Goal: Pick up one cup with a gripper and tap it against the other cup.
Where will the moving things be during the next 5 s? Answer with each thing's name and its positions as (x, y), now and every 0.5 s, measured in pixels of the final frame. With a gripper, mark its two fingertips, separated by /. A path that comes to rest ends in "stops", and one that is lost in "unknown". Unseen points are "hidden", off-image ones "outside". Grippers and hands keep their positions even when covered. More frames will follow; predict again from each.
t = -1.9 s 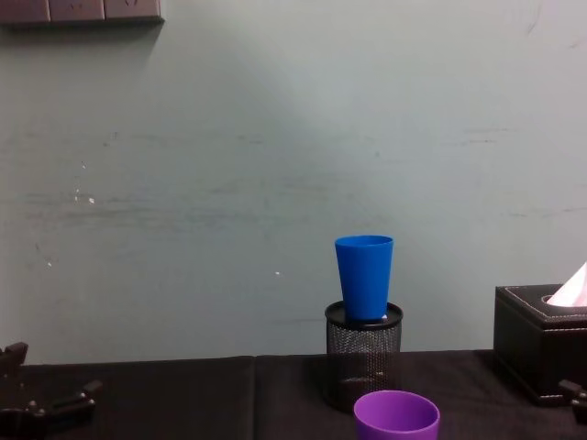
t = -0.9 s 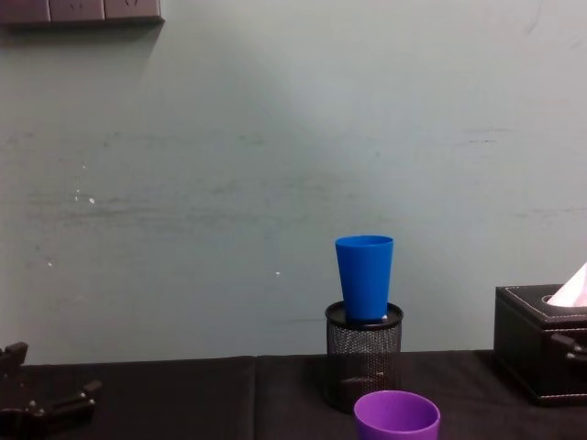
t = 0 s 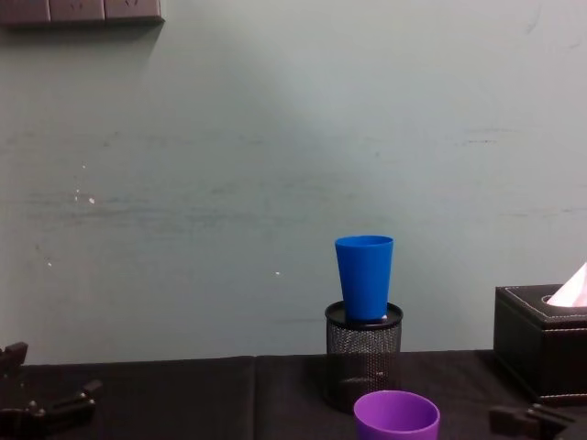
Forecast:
purple plastic cup: (394, 438) (394, 438) (392, 438) (389, 438) (388, 438) (390, 438) (395, 404) (396, 356) (394, 334) stops
robot's right gripper: outside/(498, 426) outside/(452, 423) outside/(419, 410) outside/(407, 404) outside/(404, 406) outside/(401, 408) (379, 386)/(411, 359) (374, 339)/(405, 316) (373, 316)/(404, 294) stops

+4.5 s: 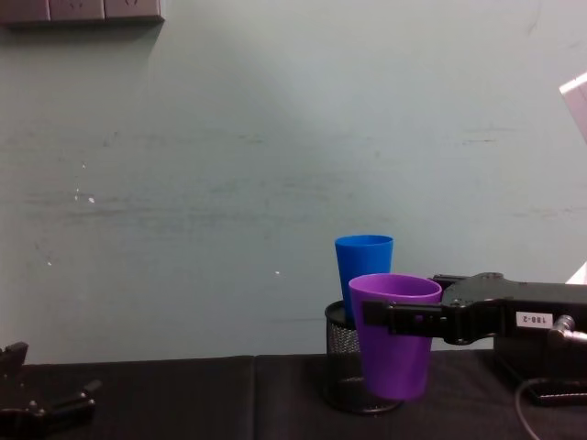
purple plastic cup: (395, 335) (395, 335) (395, 335) (395, 335) (395, 335) (395, 336) (394, 336) (394, 336) (394, 319) (390, 298) (380, 284)
robot's right gripper: (374, 318)/(404, 296) (374, 318)/(404, 296) (373, 318)/(404, 296) (373, 318)/(404, 296) (373, 318)/(404, 296) (373, 318)/(404, 296) (373, 318)/(404, 296) (373, 318)/(404, 296) (375, 310)/(410, 290) (367, 278)/(403, 262) (359, 267)/(395, 254)

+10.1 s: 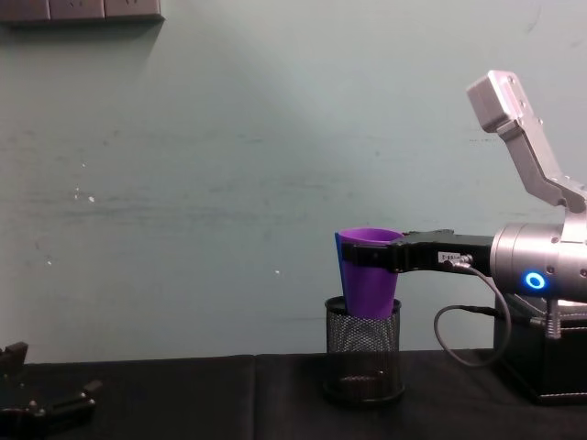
purple plastic cup: (370, 272) (370, 272) (370, 272) (365, 264) (375, 278) (390, 338) (395, 392) (396, 432) (395, 438) stops
robot's right gripper: (351, 256)/(386, 246) (351, 256)/(386, 246) (351, 256)/(386, 246) (345, 242)/(381, 232) (352, 251)/(388, 240) (366, 319)/(404, 301) (370, 380)/(409, 356) (373, 417)/(412, 393) (372, 435)/(411, 409) (373, 435)/(412, 409) outside/(420, 404)

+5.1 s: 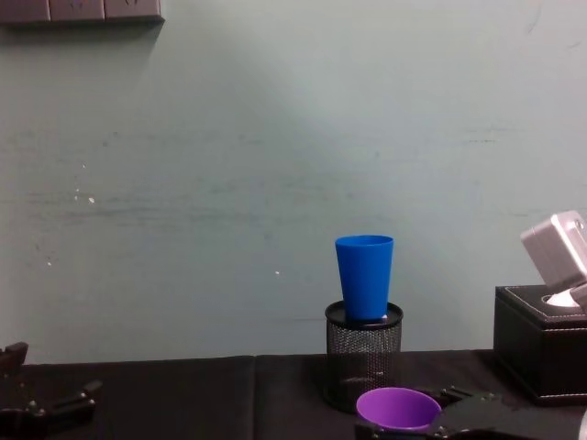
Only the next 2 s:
robot's right gripper: outside/(420, 404) (370, 408)/(425, 374) (432, 328)/(498, 308) (513, 345)/outside (514, 346)/outside

